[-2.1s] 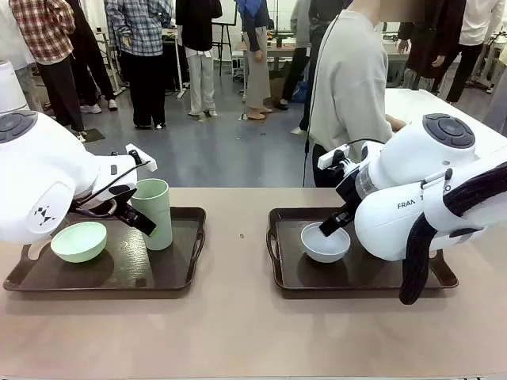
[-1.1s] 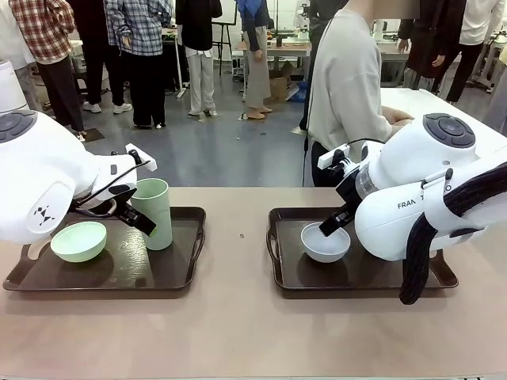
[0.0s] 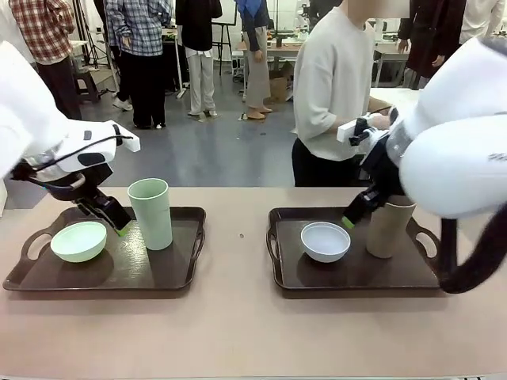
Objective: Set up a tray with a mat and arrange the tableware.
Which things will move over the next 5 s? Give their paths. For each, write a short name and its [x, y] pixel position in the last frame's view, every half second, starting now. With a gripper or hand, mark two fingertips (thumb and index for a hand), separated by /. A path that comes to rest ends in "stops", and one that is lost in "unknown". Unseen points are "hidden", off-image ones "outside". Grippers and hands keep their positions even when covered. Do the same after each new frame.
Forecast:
pale pink cloth mat: [380, 119] [336, 124] [292, 130] [249, 135] [208, 141] [168, 147] [137, 152] [121, 156] [117, 160] [121, 158] [128, 153]
hand on the left: [385, 115]/[391, 119] [333, 118]/[336, 122] [281, 120]/[280, 126] [233, 124]/[231, 130] [193, 128]/[192, 133] [153, 133]/[153, 136] [121, 138]/[118, 139] [99, 143]/[90, 142] [93, 148]/[82, 147] [96, 147]/[84, 147] [106, 139]/[97, 141]
hand on the right: [387, 119]/[393, 124] [347, 121]/[353, 127] [308, 123]/[313, 130] [268, 128]/[274, 135] [230, 136]/[234, 144] [191, 144]/[195, 152] [164, 149]/[169, 157] [155, 151]/[161, 159] [153, 150]/[159, 158] [159, 146]/[163, 153] [159, 139]/[162, 147]
robot's left gripper: [123, 229]/[93, 209] [113, 244]/[81, 226] [110, 235]/[80, 222] [50, 207]/[38, 220] outside outside stops
robot's right gripper: [374, 203]/[345, 222] [409, 227]/[378, 247] [417, 226]/[384, 237] [485, 233]/[460, 214] [494, 224]/[483, 197] outside/[502, 200] stops

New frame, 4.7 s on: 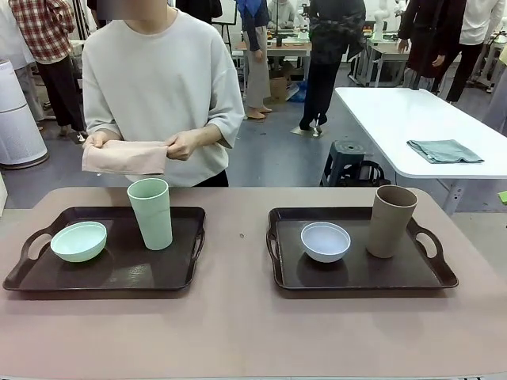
pale pink cloth mat: [124, 157] [130, 151] [135, 146] [141, 140] [140, 144] [140, 147] [146, 147] [144, 153] [142, 155] [146, 153] [148, 153]
hand on the left: [99, 146]/[87, 146] [110, 135]/[104, 137] [121, 124]/[121, 129] [132, 113]/[139, 120] [139, 107]/[138, 119] [144, 102]/[137, 119] [140, 106]/[134, 122] [130, 119]/[131, 127] [135, 126]/[131, 134] [139, 124]/[135, 131] [133, 122]/[128, 127]
hand on the right: [164, 143]/[166, 151] [155, 137]/[159, 145] [146, 131]/[151, 139] [137, 124]/[143, 132] [139, 123]/[140, 130] [141, 120]/[138, 127] [142, 118]/[137, 126] [142, 121]/[136, 129] [148, 123]/[142, 131] [150, 124]/[148, 131] [160, 125]/[162, 132]
robot's left gripper: outside outside outside [5, 186]/outside [11, 184]/outside [15, 183]/outside [36, 189]/outside [49, 202]/[16, 198] [57, 210]/[26, 208] [57, 211]/[27, 208] [59, 218]/[25, 215]
robot's right gripper: outside/[502, 201] outside/[502, 201] [487, 208]/[473, 187] [391, 140]/[368, 137] [326, 161]/[314, 169] [325, 163]/[314, 173] [298, 167]/[296, 187] [247, 184]/[246, 199] [228, 183]/[228, 197] [225, 185]/[225, 198] [199, 201]/[197, 219]

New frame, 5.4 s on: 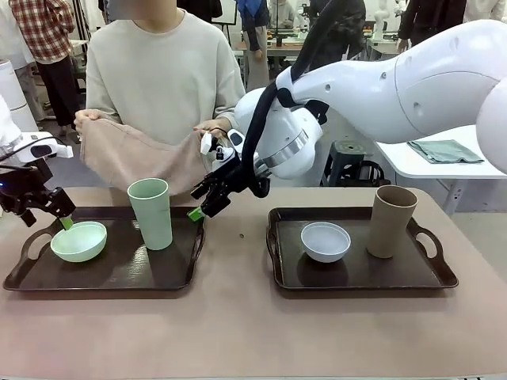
light green bowl: [79, 241] [79, 241] [79, 241] [79, 241] [79, 241] [79, 241] [79, 241] [79, 239] [84, 234] [61, 182] [45, 146]
tall light green cup: [151, 213] [151, 213] [151, 213] [151, 213] [151, 213] [149, 213] [148, 213] [149, 211] [154, 203] [143, 154] [132, 135]
pale pink cloth mat: [144, 158] [133, 152] [123, 147] [118, 155] [138, 162] [141, 163] [142, 164] [143, 164] [143, 158] [143, 127] [141, 123]
hand on the left: [96, 117]/[90, 118] [88, 99]/[80, 103] [81, 82]/[70, 87] [115, 96]/[108, 100] [143, 107]/[137, 114] [150, 111]/[145, 119] [147, 116]/[145, 125] [134, 120]/[132, 127] [89, 119]/[75, 116] [54, 64]/[61, 74] [48, 57]/[55, 66]
hand on the right: [194, 128]/[200, 135] [196, 136]/[198, 144] [199, 144]/[197, 154] [167, 134]/[167, 141] [147, 117]/[145, 122] [155, 118]/[153, 123] [158, 121]/[156, 127] [165, 124]/[164, 132] [195, 122]/[198, 129] outside [229, 107]/[232, 123]
robot's left gripper: [66, 227]/[33, 223] [68, 231]/[36, 227] [72, 233]/[42, 226] [73, 239]/[44, 231] [76, 243]/[47, 235] [77, 243]/[54, 237] [77, 243]/[61, 240] [72, 241]/[66, 241] [68, 235]/[66, 234] [43, 184]/[42, 184] [28, 148]/[26, 148]
robot's right gripper: [195, 197]/[192, 217] [181, 205]/[179, 225] [173, 212]/[172, 232] [166, 214]/[165, 235] [157, 213]/[156, 233] [150, 218]/[149, 234] [147, 224]/[147, 230] [147, 226]/[147, 228] [156, 208]/[155, 224] [148, 162]/[144, 178] [142, 146]/[136, 164]

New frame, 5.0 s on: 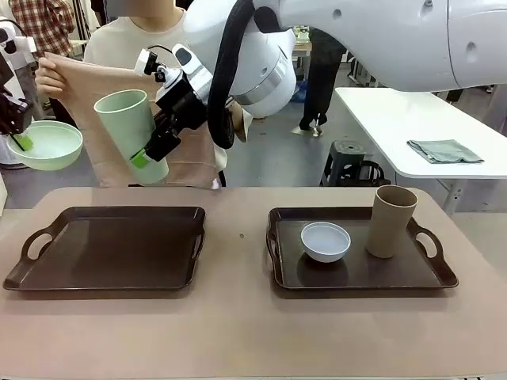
pale pink cloth mat: [141, 123] [139, 129] [123, 195] [103, 218] [104, 241] [105, 264] stops
hand on the left: [48, 57]/[55, 66] [38, 62]/[45, 70] [32, 173]/[36, 181] [4, 212]/[0, 222] [27, 209]/[22, 219] [50, 207]/[44, 216] [68, 202]/[60, 208] outside outside outside [138, 188]/[135, 195]
hand on the right: [229, 107]/[232, 123] [231, 113]/[234, 127] [195, 171]/[189, 182] [183, 222]/[181, 230] [190, 215]/[196, 225] [196, 207]/[210, 219] [204, 205]/[210, 212] [227, 197]/[232, 204] [255, 187]/[260, 195] [250, 186]/[255, 194] [248, 186]/[253, 194]

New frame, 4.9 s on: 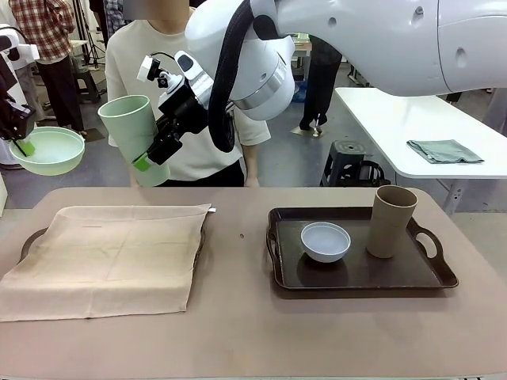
light green bowl: [47, 150] [47, 150] [51, 166] [55, 175] [55, 175] [55, 175] [55, 175] [55, 175] [61, 187] [69, 201] [76, 213]
tall light green cup: [135, 139] [135, 139] [141, 145] [143, 155] [143, 153] [143, 153] [143, 153] [143, 153] [143, 165] [144, 180] [144, 192]
hand on the left: [138, 188]/[135, 195] outside outside [182, 188]/[178, 195] [219, 190]/[215, 197] [184, 188]/[180, 195] [140, 189]/[136, 196] [135, 191]/[131, 198] outside outside outside
hand on the right: [246, 186]/[251, 194] [255, 186]/[259, 194] [257, 185]/[264, 189] [273, 175]/[278, 178] [279, 166]/[284, 172] [269, 179]/[273, 183] [250, 186]/[256, 191] [249, 186]/[254, 192] [259, 181]/[263, 187] [271, 174]/[275, 180] [281, 168]/[285, 173]
robot's left gripper: [30, 153]/[28, 153] [30, 153]/[28, 153] [34, 169]/[33, 169] [40, 178]/[38, 178] [40, 178]/[38, 178] [40, 178]/[38, 178] [40, 178]/[38, 178] [40, 178]/[38, 178] [43, 191]/[41, 191] [49, 207]/[48, 207] [63, 218]/[62, 218]
robot's right gripper: [144, 149]/[138, 167] [144, 149]/[138, 167] [147, 155]/[142, 172] [149, 163]/[143, 181] [148, 161]/[142, 178] [148, 161]/[142, 178] [148, 161]/[142, 178] [148, 161]/[142, 178] [150, 173]/[144, 190] [146, 193]/[142, 210] [148, 199]/[144, 217]

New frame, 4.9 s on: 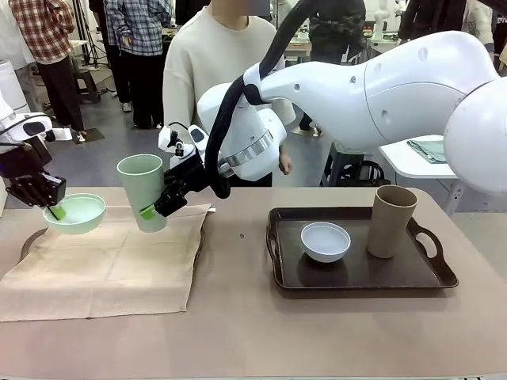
light green bowl: [74, 213] [81, 216] [89, 223] [98, 226] [102, 231] [102, 236] stops
tall light green cup: [144, 192] [145, 197] [147, 207] [147, 218] [151, 222] stops
teal cloth mat: [444, 151] [444, 151] [444, 151] hidden hidden hidden hidden hidden [433, 139] [424, 127] [417, 129]
hand on the left: outside outside outside [322, 184]/[319, 191] [378, 169]/[377, 179] outside outside outside [429, 125]/[436, 131] [422, 113]/[431, 115] [414, 125]/[417, 134]
hand on the right: [281, 169]/[285, 174] [283, 166]/[287, 171] [295, 169]/[299, 174] [316, 164]/[319, 169] outside outside outside outside [452, 138]/[459, 146] [441, 128]/[448, 136] [422, 116]/[429, 122]
robot's left gripper: [60, 217]/[59, 217] [64, 219]/[63, 219] [75, 226]/[74, 226] [84, 229]/[82, 229] [87, 235]/[85, 235] [97, 237]/[77, 239] [92, 236]/[77, 237] [91, 226]/[64, 226] [79, 203]/[52, 198] [90, 186]/[61, 177] [113, 166]/[79, 159]
robot's right gripper: [147, 198]/[144, 215] [148, 201]/[145, 219] [148, 213]/[146, 231] [148, 222]/[147, 240] [151, 225]/[151, 244] [152, 223]/[152, 244] [156, 220]/[154, 240] [177, 220]/[170, 235] [210, 200]/[193, 213] [276, 182]/[245, 196] [297, 168]/[261, 182]

